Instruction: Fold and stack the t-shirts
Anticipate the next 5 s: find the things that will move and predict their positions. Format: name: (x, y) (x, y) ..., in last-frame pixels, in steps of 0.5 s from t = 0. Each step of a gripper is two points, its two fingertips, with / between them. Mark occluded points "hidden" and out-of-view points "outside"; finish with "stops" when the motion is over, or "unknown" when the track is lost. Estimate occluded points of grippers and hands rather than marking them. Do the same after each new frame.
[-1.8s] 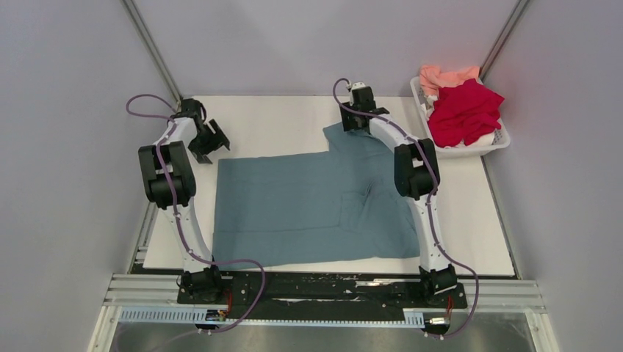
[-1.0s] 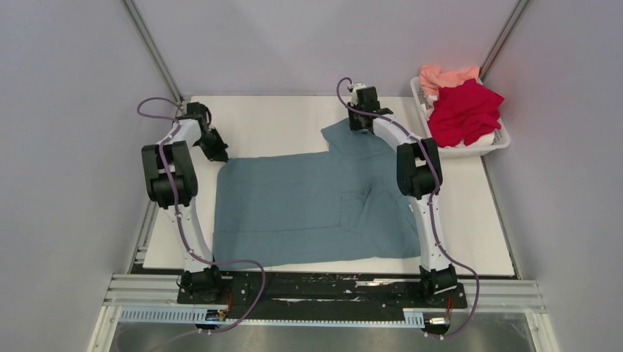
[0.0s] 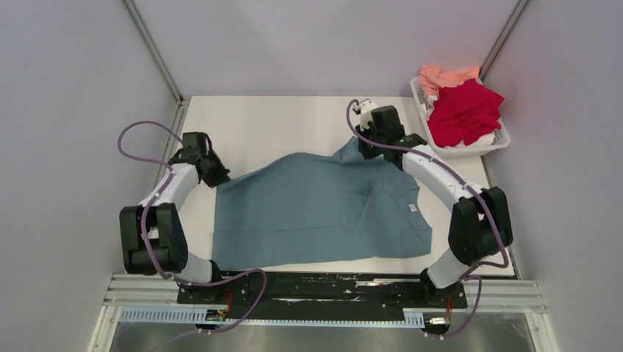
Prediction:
blue-grey t-shirt: (321, 207) (322, 217) (323, 222) (322, 224) (322, 224) (321, 224) (321, 224) (321, 224) (320, 220) (311, 197) (315, 184)
robot's left gripper: (229, 179)/(229, 179) (221, 192)/(221, 192) (213, 196)/(213, 196) (210, 206)/(210, 206) (208, 211)/(208, 211) (196, 224)/(211, 204) (219, 203)/(236, 184) (237, 211)/(255, 195) (235, 217)/(254, 201) (247, 217)/(264, 200) (293, 236)/(311, 221)
robot's right gripper: (360, 149)/(361, 148) (377, 168)/(377, 167) (388, 189)/(389, 189) (375, 202)/(377, 201) (374, 213)/(378, 211) (383, 239)/(407, 235) (368, 211)/(398, 217) (367, 222)/(392, 233) (376, 222)/(399, 238) (361, 156)/(381, 170) (329, 110)/(346, 119)

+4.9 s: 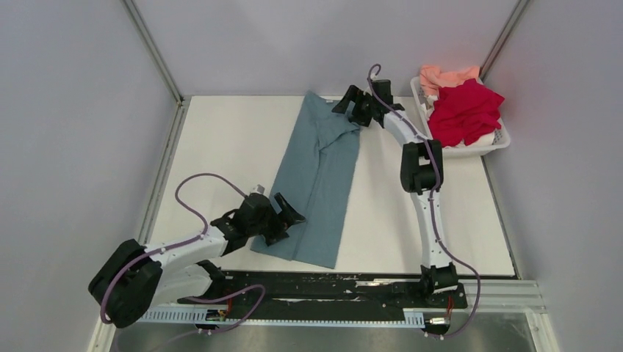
blue-grey t-shirt: (314, 184) (316, 182) (316, 182) (316, 182) (317, 182) (317, 182) (317, 178) (317, 158) (317, 152) stops
robot's left gripper: (287, 234)/(304, 219) (305, 237)/(327, 228) (263, 235)/(288, 231) (270, 253)/(284, 251) (281, 258)/(281, 258) (284, 258)/(284, 258) (284, 242)/(284, 242) (282, 184)/(282, 184) (284, 156)/(284, 156) (282, 150)/(284, 150) (271, 151)/(291, 142)
robot's right gripper: (334, 112)/(350, 121) (326, 105)/(347, 108) (355, 129)/(382, 132) (343, 231)/(368, 230) (349, 257)/(370, 257) (357, 262)/(362, 262) (349, 239)/(350, 239) (349, 182)/(349, 182) (353, 157)/(354, 157) (351, 149)/(352, 149) (341, 144)/(363, 147)

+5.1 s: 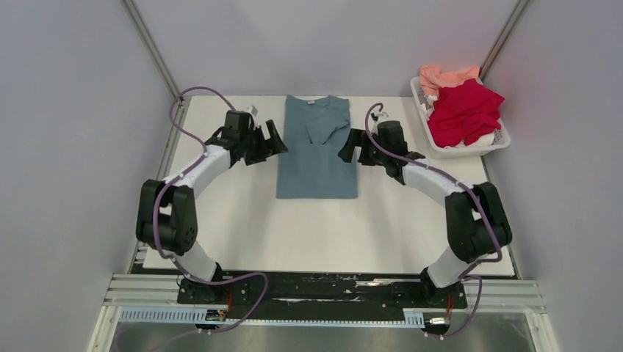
blue-grey t-shirt: (317, 148) (317, 148) (317, 148) (317, 148) (317, 154) (312, 180) (304, 201) (302, 198) (304, 192) stops
robot's left gripper: (266, 158)/(287, 150) (267, 202)/(284, 192) (280, 197)/(285, 194) (283, 194)/(283, 194) (280, 197)/(280, 197) (263, 207)/(263, 207) (258, 203)/(258, 203) (257, 174)/(257, 174) (267, 157)/(267, 157) (274, 157)/(278, 155) (276, 148)/(295, 139)
robot's right gripper: (340, 153)/(363, 156) (343, 188)/(364, 193) (343, 190)/(358, 196) (344, 189)/(356, 194) (348, 199)/(348, 199) (343, 224)/(343, 224) (344, 226)/(344, 226) (342, 188)/(342, 188) (345, 177)/(346, 177) (347, 168)/(350, 171) (331, 151)/(346, 154)

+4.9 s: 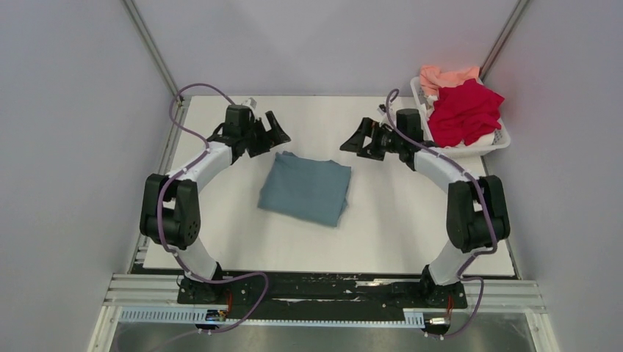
blue-grey t-shirt: (305, 188) (306, 189) (307, 181) (308, 179) (307, 176) (278, 156) (236, 131) (222, 125) stops
robot's left gripper: (270, 149)/(290, 139) (286, 164)/(303, 154) (276, 156)/(295, 147) (263, 184)/(282, 176) (279, 182)/(279, 182) (249, 151)/(249, 151) (197, 125)/(197, 125) (194, 122)/(194, 122) (181, 116)/(204, 105) (243, 188)/(267, 183) (235, 196)/(258, 191)
robot's right gripper: (341, 147)/(356, 153) (322, 168)/(338, 174) (330, 152)/(349, 156) (379, 160)/(403, 169) (383, 161)/(407, 170) (388, 161)/(414, 169) (388, 167)/(415, 175) (391, 166)/(418, 175) (397, 169)/(424, 179) (397, 184)/(422, 195) (401, 187)/(425, 197)

